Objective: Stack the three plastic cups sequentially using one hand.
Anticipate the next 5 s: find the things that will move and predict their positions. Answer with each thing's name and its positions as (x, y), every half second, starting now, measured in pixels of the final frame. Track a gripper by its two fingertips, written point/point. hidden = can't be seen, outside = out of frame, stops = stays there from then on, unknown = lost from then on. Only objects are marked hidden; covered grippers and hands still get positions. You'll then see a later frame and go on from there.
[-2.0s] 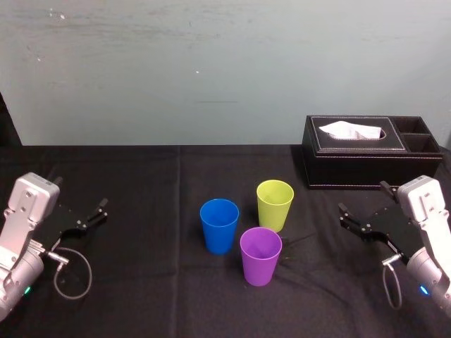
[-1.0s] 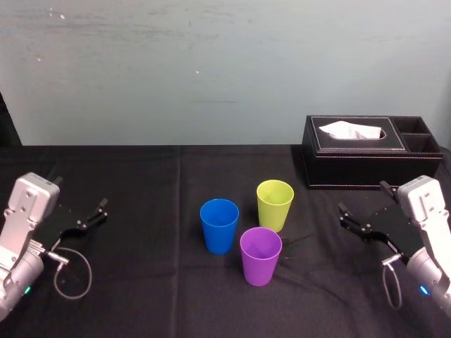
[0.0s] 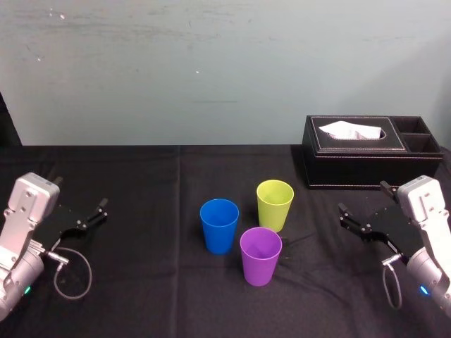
robot's right gripper: (342, 204)/(380, 184) (338, 203)/(376, 182) (343, 236)/(383, 216) (316, 266)/(354, 247) (279, 280)/(312, 257) (259, 279)/(292, 256) (251, 275)/(284, 254) (243, 271)/(276, 250) (240, 271)/(273, 250) (238, 267)/(271, 247) (241, 266)/(268, 248)

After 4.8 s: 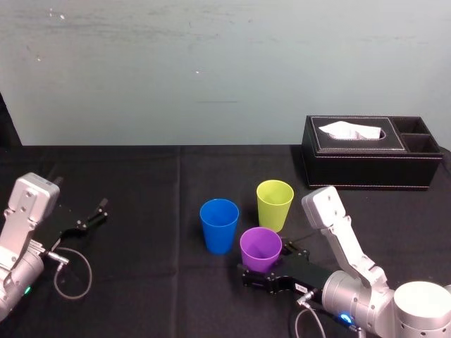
purple plastic cup: (260, 255) (260, 254) (260, 244) (254, 208) (239, 184) (225, 179) (217, 184) (217, 189) (218, 192) (219, 195) (219, 208)
robot's right gripper: (239, 267)/(271, 247) (243, 264)/(266, 250) (243, 257)/(266, 242) (237, 217)/(260, 201) (220, 191)/(243, 176) (207, 188)/(229, 173) (200, 194)/(222, 180) (201, 199)/(223, 184) (201, 201)/(223, 187) (203, 205)/(225, 190) (200, 206)/(228, 188)

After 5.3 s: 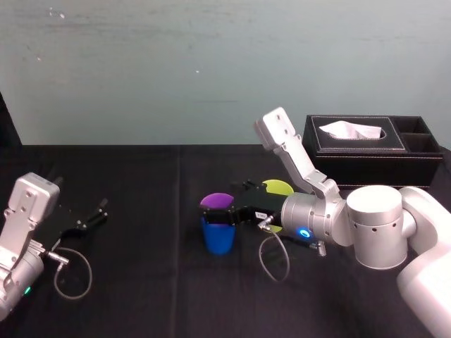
robot's right gripper: (199, 207)/(230, 187) (201, 204)/(231, 184) (228, 198)/(262, 178) (278, 228)/(314, 212) (281, 231)/(317, 219) (273, 224)/(309, 212) (262, 215)/(296, 203) (257, 214)/(291, 202) stops

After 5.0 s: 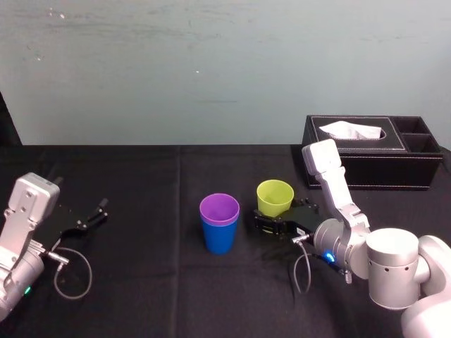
lime green plastic cup: (274, 205) (276, 204) (276, 203) (271, 177) (256, 161) (237, 164) (225, 172) (222, 178) (220, 182) (220, 186) (220, 189)
robot's right gripper: (256, 213)/(290, 201) (260, 211)/(285, 203) (262, 210)/(286, 201) (259, 190)/(284, 178) (242, 165)/(268, 151) (220, 175)/(245, 159) (209, 185)/(233, 170) (208, 189)/(232, 174) (205, 194)/(229, 179) (206, 197)/(229, 182) (205, 199)/(229, 184)

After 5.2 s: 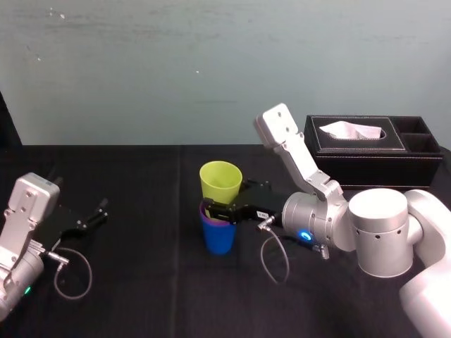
lime green plastic cup: (220, 190) (219, 198) (218, 206) (219, 215) stops
robot's right gripper: (206, 201)/(230, 186) (205, 207)/(228, 192) (203, 208)/(231, 190) (201, 210)/(234, 188) (218, 173)/(255, 153) (268, 172)/(309, 162) (281, 205)/(321, 197) (281, 217)/(321, 209) stops

